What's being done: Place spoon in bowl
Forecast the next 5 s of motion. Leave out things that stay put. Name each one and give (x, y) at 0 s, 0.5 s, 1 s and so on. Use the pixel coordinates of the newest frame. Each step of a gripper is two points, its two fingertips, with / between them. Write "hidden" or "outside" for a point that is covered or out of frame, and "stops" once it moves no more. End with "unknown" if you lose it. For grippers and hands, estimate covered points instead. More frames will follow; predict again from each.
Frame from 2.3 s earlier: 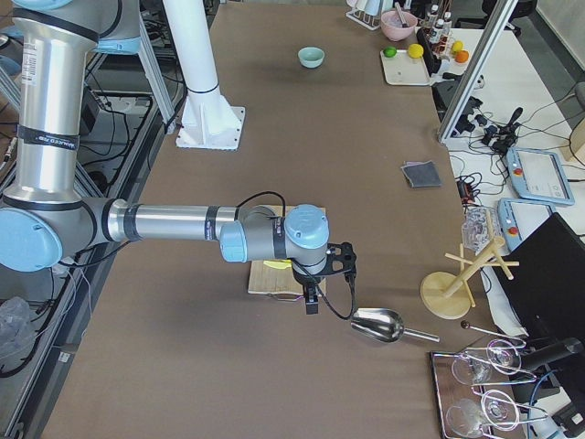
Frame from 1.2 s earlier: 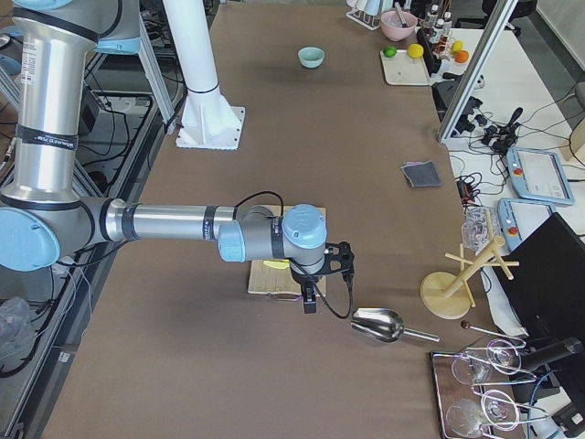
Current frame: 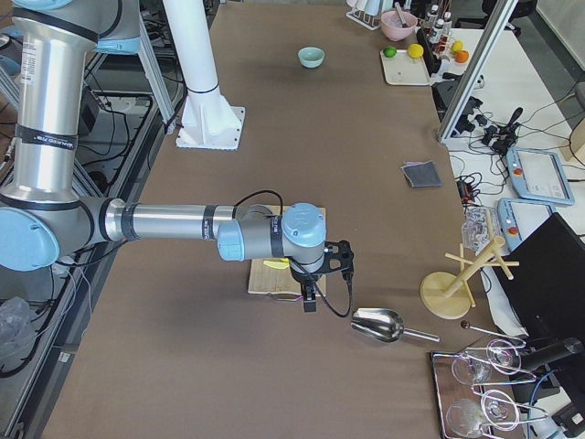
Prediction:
light green bowl: (311, 58) (311, 58) (311, 58) (311, 58) (311, 58) (311, 58) (311, 58) (311, 59) (311, 68) (312, 78) (307, 101)
robot's left gripper: outside/(316, 1) outside/(318, 1) outside outside/(323, 0) (324, 14)/(322, 20) (317, 32)/(314, 39) (309, 46)/(305, 54) (306, 54)/(304, 58) (306, 56)/(306, 56) (311, 67)/(311, 68) (301, 97)/(301, 97)
robot's right gripper: (307, 273)/(310, 304) (307, 272)/(310, 304) (307, 273)/(310, 304) (306, 269)/(309, 301) (306, 266)/(309, 298) (307, 266)/(312, 298) (304, 267)/(310, 298) (301, 269)/(306, 300) (300, 268)/(305, 298) (310, 244)/(311, 273) (307, 225)/(307, 251)

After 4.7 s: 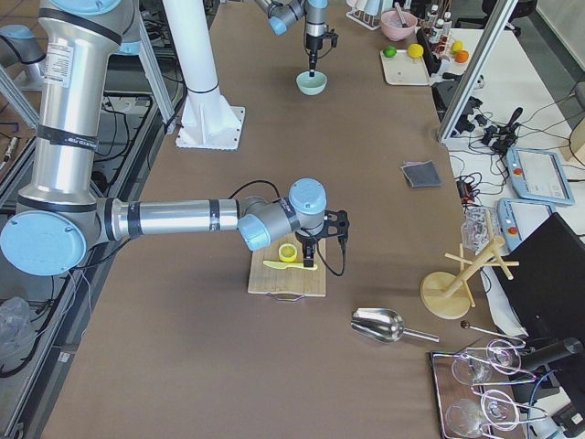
light green bowl: (312, 83) (302, 116) (302, 120) stops
white spoon: hidden (292, 230) (292, 230) (292, 230) (292, 230) (292, 230) (292, 230) (292, 230) (292, 230) (292, 230) (295, 209)
robot's left gripper: (308, 80)/(308, 80) (299, 109)/(299, 110) (299, 116)/(299, 117) (299, 116)/(299, 117) (299, 117)/(299, 118) (300, 113)/(299, 121) (300, 112)/(299, 121) (300, 111)/(300, 120) (300, 110)/(300, 118) (300, 109)/(299, 117) (300, 102)/(300, 110)
robot's right gripper: (309, 234)/(309, 261) (307, 219)/(306, 243) (303, 216)/(302, 240) (303, 214)/(303, 237) (304, 216)/(304, 238) (302, 220)/(301, 237) (300, 222)/(299, 238) (298, 224)/(297, 237) (297, 225)/(296, 236) (297, 228)/(297, 233) (299, 221)/(299, 225)

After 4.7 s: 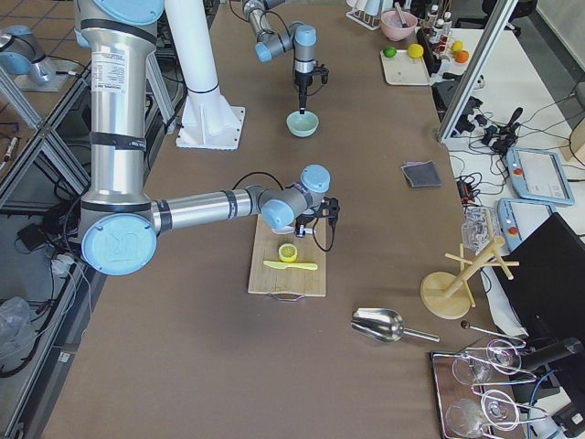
white spoon: (292, 230) (298, 191) (304, 152) (305, 128) (305, 119) (306, 125) stops
robot's left gripper: (300, 108)/(299, 116) (302, 89)/(301, 96) (312, 61)/(308, 70) (318, 40)/(313, 49) (320, 34)/(314, 43) (320, 35)/(315, 45) (320, 36)/(314, 45) (316, 23)/(310, 30) (316, 10)/(311, 17) (314, 8)/(311, 13) (318, 5)/(316, 11)
robot's right gripper: (297, 227)/(297, 231) (305, 209)/(305, 213) (313, 165)/(312, 169) (310, 126)/(308, 129) (307, 118)/(305, 121) (308, 118)/(305, 122) (317, 118)/(307, 132) (330, 157)/(325, 177) (334, 212)/(336, 237) (327, 254)/(331, 283) (314, 270)/(319, 300)

